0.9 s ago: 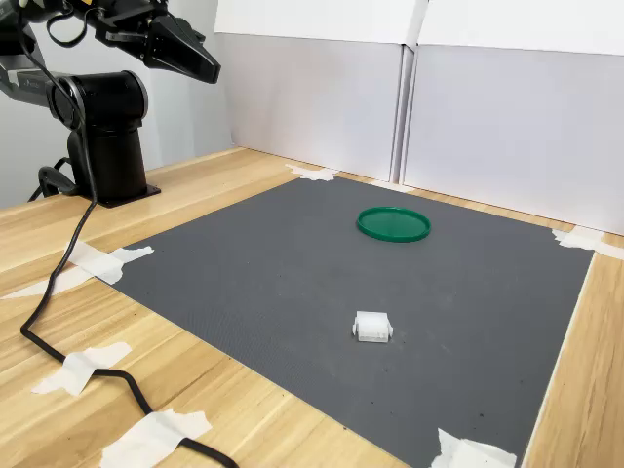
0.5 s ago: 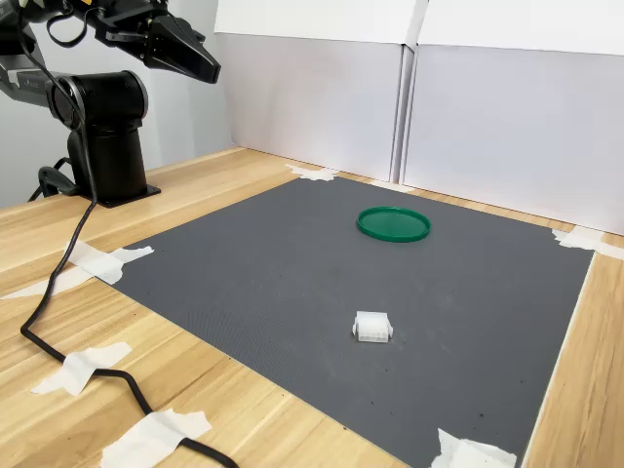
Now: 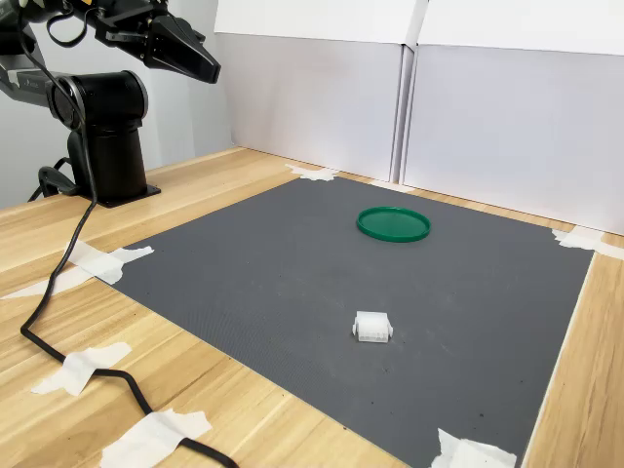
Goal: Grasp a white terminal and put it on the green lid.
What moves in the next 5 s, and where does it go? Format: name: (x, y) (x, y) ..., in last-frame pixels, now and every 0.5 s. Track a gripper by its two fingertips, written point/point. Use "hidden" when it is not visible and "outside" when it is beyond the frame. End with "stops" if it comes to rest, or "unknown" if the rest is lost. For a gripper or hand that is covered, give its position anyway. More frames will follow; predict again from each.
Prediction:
black robot gripper: (215, 76)/(217, 73) (218, 91)/(221, 88) (230, 90)/(234, 88) (257, 85)/(264, 83) (252, 81)/(277, 78) (340, 121)/(339, 109) (354, 203)/(353, 181) (367, 284)/(367, 252) (374, 341)/(374, 303) (371, 349)/(372, 316) (369, 340)/(371, 325)

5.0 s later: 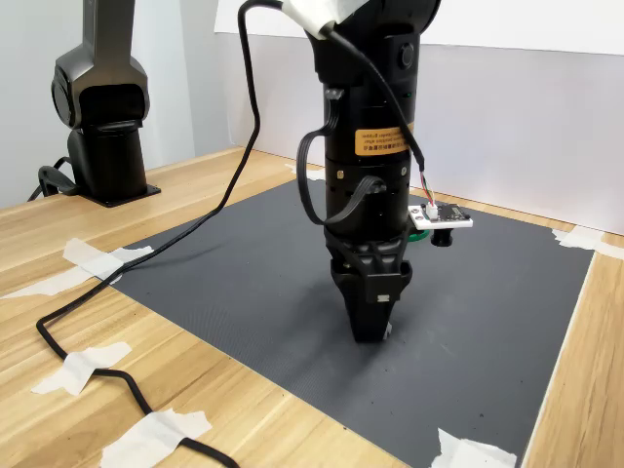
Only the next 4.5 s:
white terminal block: (372, 327) (381, 252) (401, 135) (394, 152) (389, 185) (387, 199) (388, 207) (389, 213) stops
black robot gripper: (369, 340)/(371, 325) (375, 265)/(376, 253) (408, 140)/(392, 135) (401, 158)/(384, 152) (395, 191)/(379, 184) (393, 206)/(377, 198) (397, 204)/(377, 193) (360, 152)/(345, 142) (293, 69)/(291, 64) (253, 20)/(258, 17)

